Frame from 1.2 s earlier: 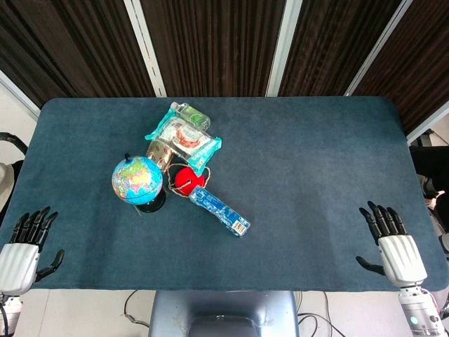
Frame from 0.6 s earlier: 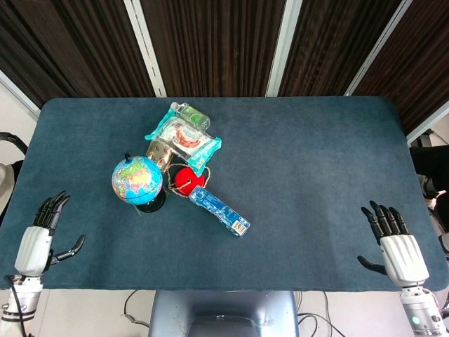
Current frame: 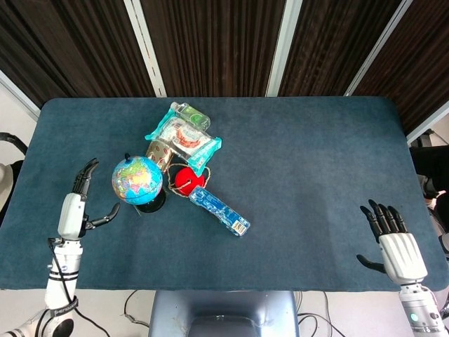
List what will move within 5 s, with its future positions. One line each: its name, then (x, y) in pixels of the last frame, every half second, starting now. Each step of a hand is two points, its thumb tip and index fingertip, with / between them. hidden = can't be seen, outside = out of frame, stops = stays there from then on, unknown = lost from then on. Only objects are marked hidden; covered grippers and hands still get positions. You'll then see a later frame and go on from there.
left hand: (118, 204)/(99, 161) (134, 192)/(116, 152) (134, 189)/(115, 151) (128, 187)/(108, 149) (120, 184)/(100, 148) (112, 182)/(92, 147) (104, 183)/(82, 149) (117, 191)/(94, 152) (132, 193)/(112, 154) (129, 191)/(108, 153) (120, 188)/(98, 151)

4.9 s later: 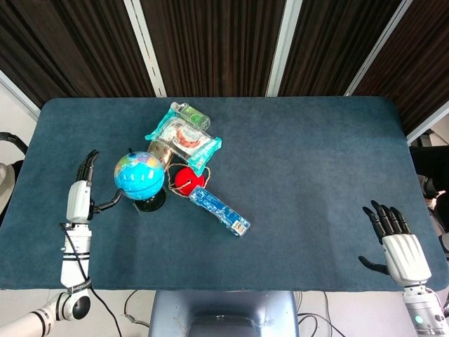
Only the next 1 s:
left hand: (121, 189)/(99, 152) (116, 185)/(94, 149) (105, 188)/(83, 152)

